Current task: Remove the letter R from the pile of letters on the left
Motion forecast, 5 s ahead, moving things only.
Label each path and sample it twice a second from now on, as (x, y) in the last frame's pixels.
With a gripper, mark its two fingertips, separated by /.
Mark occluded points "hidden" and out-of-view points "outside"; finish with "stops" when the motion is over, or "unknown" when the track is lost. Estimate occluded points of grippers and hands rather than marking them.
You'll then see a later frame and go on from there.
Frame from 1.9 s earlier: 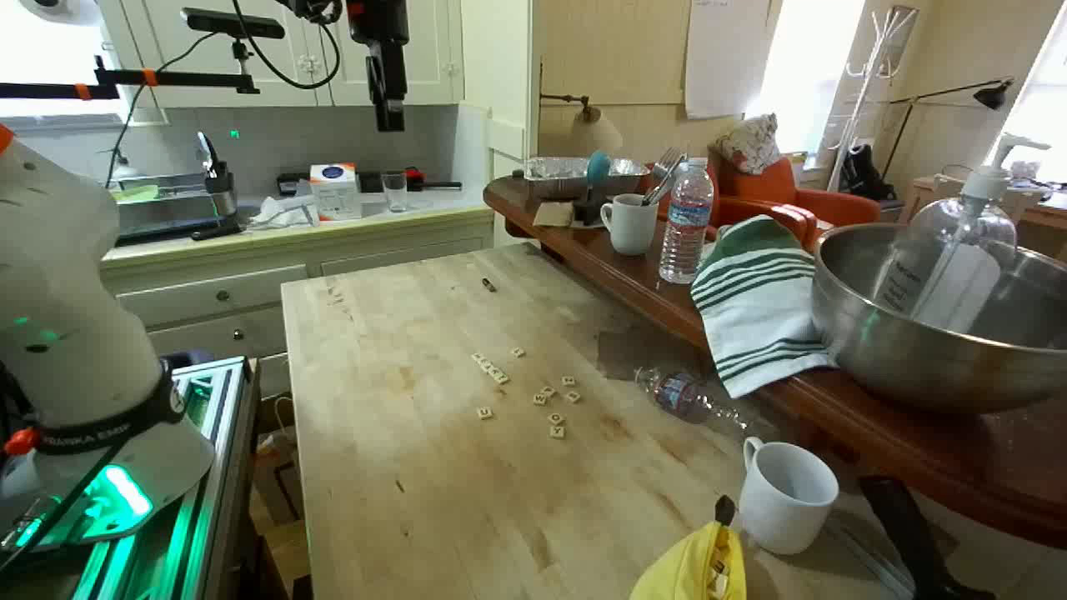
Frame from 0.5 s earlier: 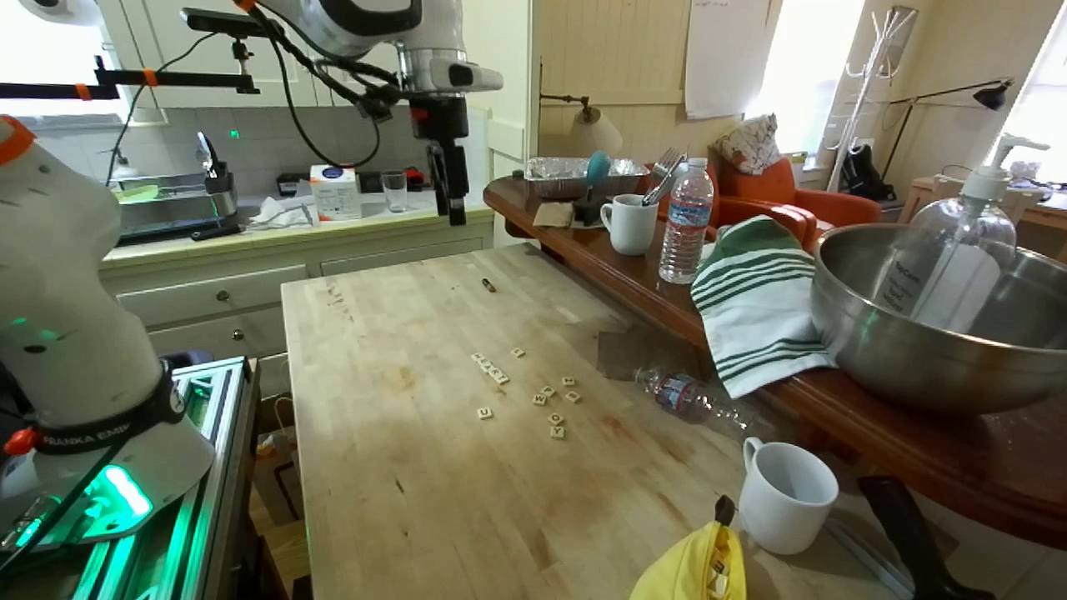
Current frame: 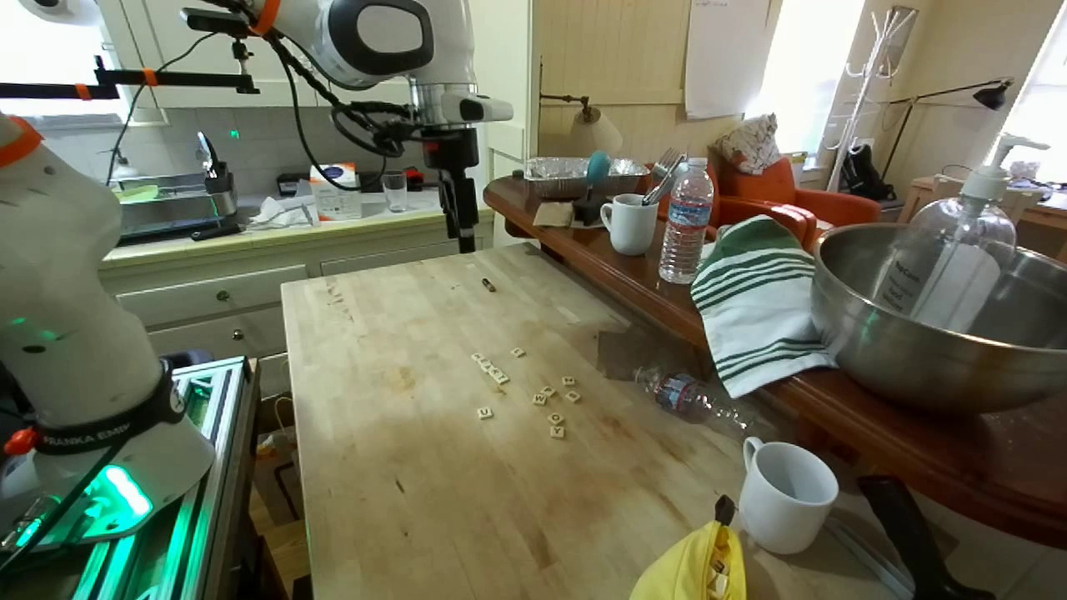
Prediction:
cream letter tile R: (493, 372) (493, 372) (493, 372) (493, 372) (493, 372) (493, 372) (493, 372) (497, 372) (502, 372) (516, 371) (536, 386)
gripper: (469, 253)/(457, 239) (472, 265)/(454, 250) (478, 314)/(456, 288) (486, 349)/(467, 322) (486, 355)/(468, 333) (489, 368)/(482, 360) (494, 371)/(494, 371) (495, 372)/(494, 372) (502, 371)/(501, 371) (515, 367)/(514, 367) (536, 382)/(536, 382)

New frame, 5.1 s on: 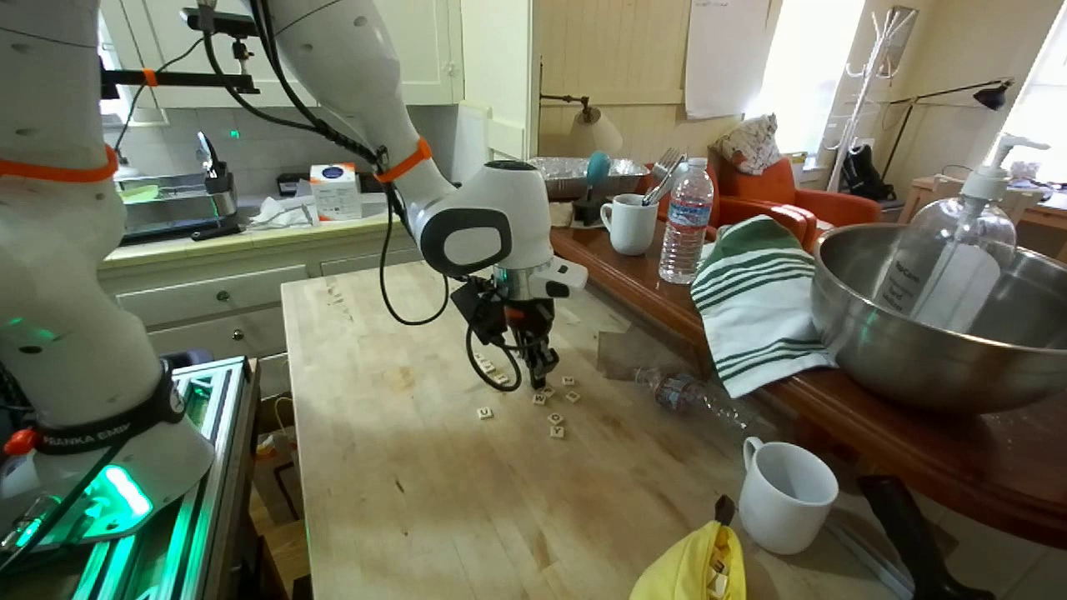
gripper: (539, 386)/(539, 386) (547, 397)/(547, 397) (528, 378)/(528, 378) (511, 378)/(511, 378) (508, 376)/(508, 376) (507, 375)/(507, 375) (506, 372)/(506, 372) (507, 369)/(507, 368) (510, 354)/(510, 353) (512, 344)/(511, 344) (518, 346)/(518, 346)

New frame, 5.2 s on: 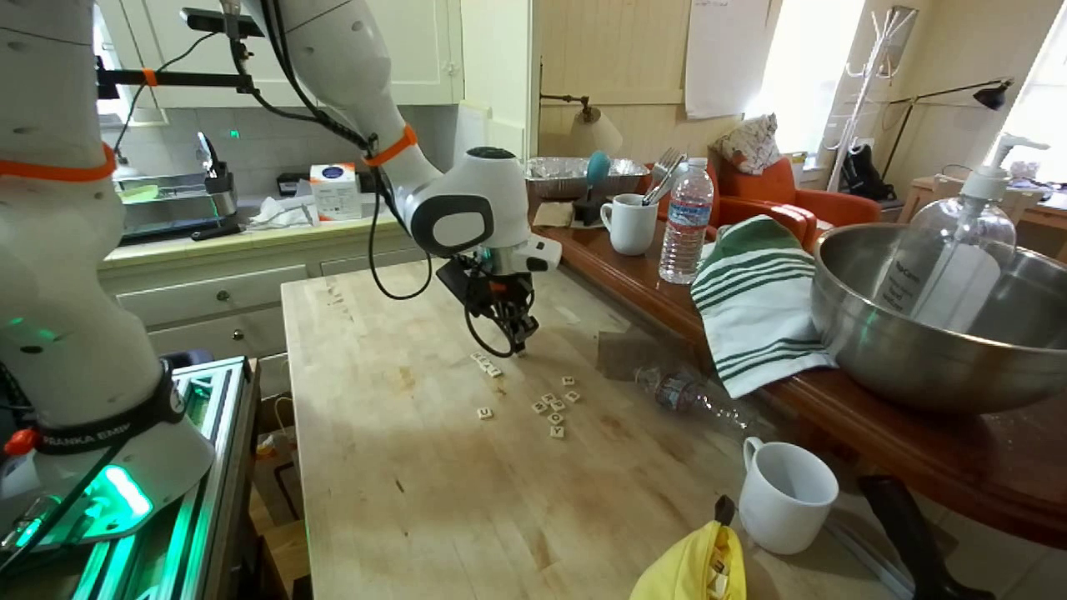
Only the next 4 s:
cream letter tile: (517, 352) (529, 367) (546, 398) (549, 415) stops
cream letter tile: (557, 405) (557, 405) (562, 408) (577, 418) stops
gripper: (519, 349)/(519, 349) (530, 360)/(529, 359) (550, 404)/(549, 403) (546, 402)/(546, 401) (519, 359)/(516, 355) (501, 344)/(486, 326) (504, 340)/(482, 317) stops

